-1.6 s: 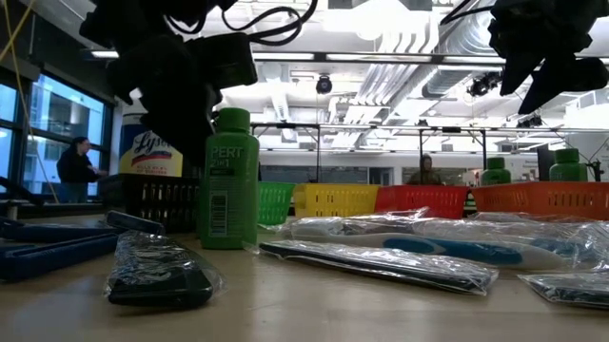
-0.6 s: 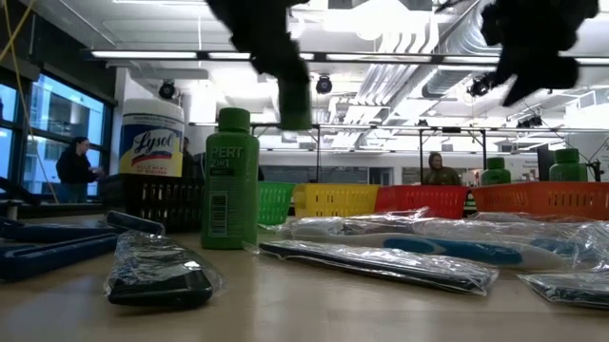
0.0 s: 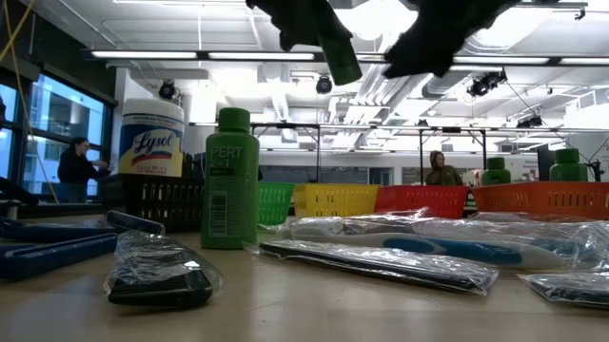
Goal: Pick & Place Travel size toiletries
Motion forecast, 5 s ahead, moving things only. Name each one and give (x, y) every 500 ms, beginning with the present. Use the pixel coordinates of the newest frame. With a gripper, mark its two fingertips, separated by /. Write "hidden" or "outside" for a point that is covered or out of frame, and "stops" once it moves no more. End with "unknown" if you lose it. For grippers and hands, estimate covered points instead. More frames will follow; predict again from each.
green shampoo bottle: (337, 46) (340, 48) (342, 50) (354, 55) (399, 71) (444, 86) (497, 111) (549, 135) (563, 163) hidden hidden
green shampoo bottle: (568, 184) (568, 184) (568, 184) (568, 184) (568, 184) (568, 184) (568, 184) (568, 184) (568, 184) (586, 184) (592, 184)
robot's left gripper: (348, 44)/(351, 38) (347, 46)/(349, 40) (347, 44)/(349, 37) (347, 47)/(349, 34) (324, 38)/(328, 22) (283, 51)/(287, 42) (283, 50)/(287, 41) (283, 50)/(287, 42) (282, 52)/(285, 44) (274, 58)/(276, 51) (243, 75)/(235, 53)
robot's right gripper: (380, 61)/(381, 76) (328, 62)/(333, 78) (318, 65)/(323, 77) (320, 64)/(323, 72) (334, 79)/(337, 86) (431, 104)/(437, 110) (525, 128)/(537, 132) (545, 155)/(560, 157) (537, 178)/(558, 178) (515, 168)/(559, 169) (466, 117)/(495, 129)

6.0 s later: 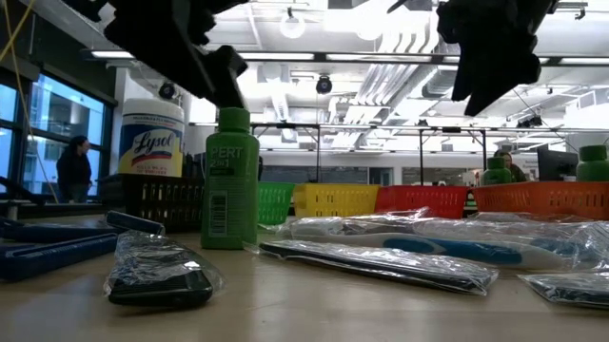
green shampoo bottle: (230, 181) (235, 181) (235, 181) (246, 169) (258, 157) (313, 92) (350, 62) (358, 46) (361, 48) (408, 65) (483, 92)
robot's left gripper: (244, 119)/(211, 98) (262, 137)/(232, 113) (261, 149)/(235, 124) (267, 163)/(254, 144) (263, 156)/(259, 148) (327, 80)/(326, 73) (356, 46)/(357, 39) (360, 31)/(360, 25) (360, 28)/(360, 20) (339, 44)/(336, 28) (319, 53)/(317, 42)
robot's right gripper: (453, 104)/(466, 116) (453, 102)/(465, 115) (450, 100)/(461, 114) (445, 98)/(456, 112) (453, 101)/(462, 114) (473, 101)/(477, 113) (390, 52)/(398, 68) (341, 41)/(348, 66) (332, 51)/(334, 60) (354, 85)/(358, 91) (464, 116)/(472, 120)

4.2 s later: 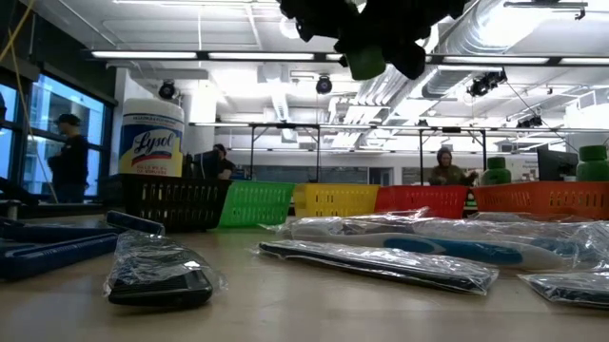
green shampoo bottle: (363, 49) (438, 76) (513, 103) (547, 142) (565, 175) hidden hidden hidden hidden hidden hidden
plastic-wrapped toothbrush: (547, 223) (547, 223) (547, 223) (547, 223) (547, 223) (547, 223) (547, 223) (547, 223) (547, 223) (553, 222) (549, 199)
robot's left gripper: (358, 35)/(358, 24) (325, 48)/(323, 36) (320, 53)/(318, 42) (320, 53)/(318, 43) (312, 59)/(307, 50) (278, 65)/(276, 57) (260, 69)/(258, 61) (261, 66)/(258, 57) (261, 65)/(256, 56) (259, 66)/(254, 57) (257, 66)/(252, 57)
robot's right gripper: (333, 56)/(337, 64) (391, 96)/(396, 101) (503, 127)/(515, 129) (524, 157)/(541, 155) (518, 169)/(552, 162) (509, 121)/(541, 128) (582, 124)/outside outside outside outside outside

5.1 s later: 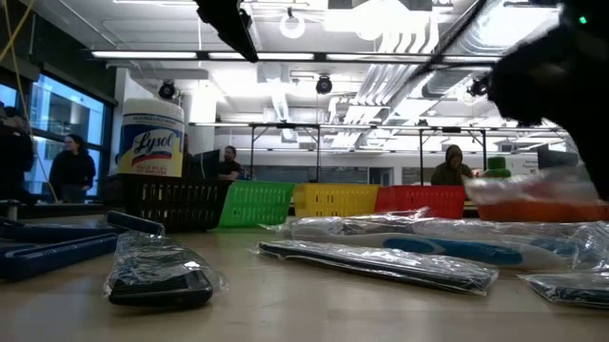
plastic-wrapped toothbrush: (542, 189) (442, 114) (422, 134) (424, 152) (428, 170) (442, 185) stops
robot's left gripper: (255, 62)/(250, 53) (236, 35)/(233, 27) (231, 32)/(227, 23) (229, 33)/(225, 25) (229, 33)/(225, 24) (229, 33)/(225, 24) (227, 34)/(223, 26) stops
robot's right gripper: outside (455, 121)/(458, 123) (410, 146)/(413, 147) (438, 154)/(440, 155) (429, 166)/(436, 167) (409, 150)/(427, 156) (480, 80)/(497, 89) outside outside outside outside

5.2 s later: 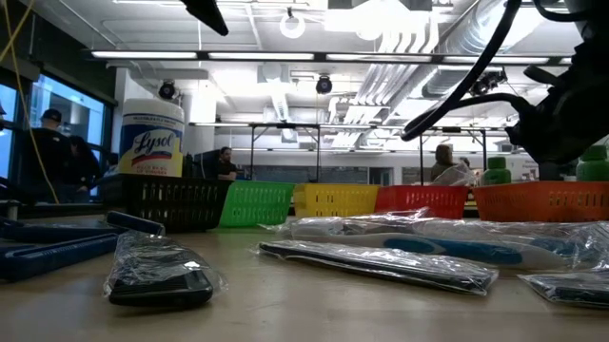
plastic-wrapped toothbrush: (566, 232) (505, 184) (443, 137) (396, 105) (407, 135) (417, 166) (423, 178) stops
robot's left gripper: (226, 35)/(221, 27) (220, 30)/(214, 22) (208, 21)/(203, 14) (187, 47)/(182, 40) (190, 43)/(186, 35) stops
robot's right gripper: outside outside (443, 102)/(445, 104) (375, 111)/(377, 112) (387, 138)/(389, 138) (396, 169)/(402, 169) (408, 169)/(422, 169) (405, 165)/(418, 166) (398, 170)/(418, 170) (405, 181)/(422, 181) (415, 185)/(417, 185)

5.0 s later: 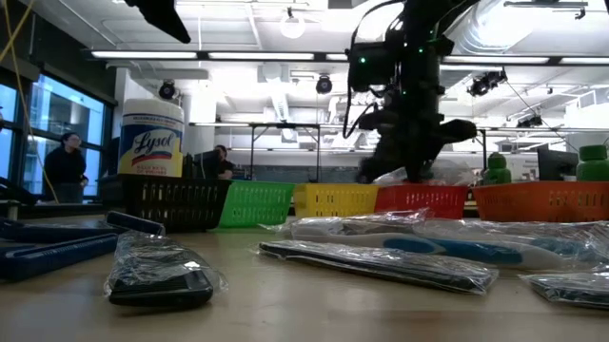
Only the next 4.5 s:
plastic-wrapped blue toothbrush: (525, 240) (525, 240) (525, 240) (525, 240) (525, 240) (525, 240) (525, 240) (525, 234) (514, 198) (455, 79)
robot's right gripper: (415, 185)/(417, 185) (423, 176)/(426, 176) (419, 177)/(431, 178) (421, 122)/(442, 130) (490, 65)/(509, 84) (534, 119)/(561, 137) (525, 213)/(557, 221) (539, 260)/(563, 262) (507, 205)/(511, 206) (425, 93)/(427, 95)

